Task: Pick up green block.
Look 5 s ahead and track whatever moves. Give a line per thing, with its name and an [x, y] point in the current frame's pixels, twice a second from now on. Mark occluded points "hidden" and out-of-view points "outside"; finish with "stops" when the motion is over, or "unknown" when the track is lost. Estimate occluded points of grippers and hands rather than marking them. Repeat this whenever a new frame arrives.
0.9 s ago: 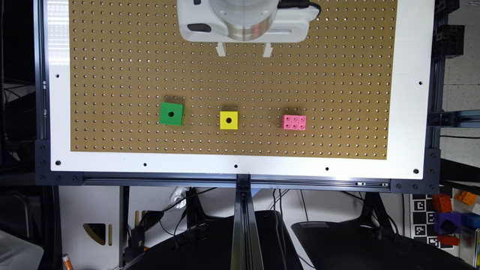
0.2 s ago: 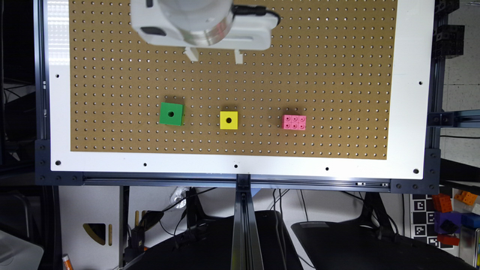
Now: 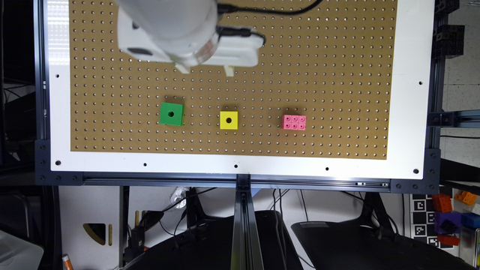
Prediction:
gripper: [207, 68] [188, 91] [158, 90] [157, 92] [154, 97] [161, 102] [166, 104] [169, 111] [168, 120] stops

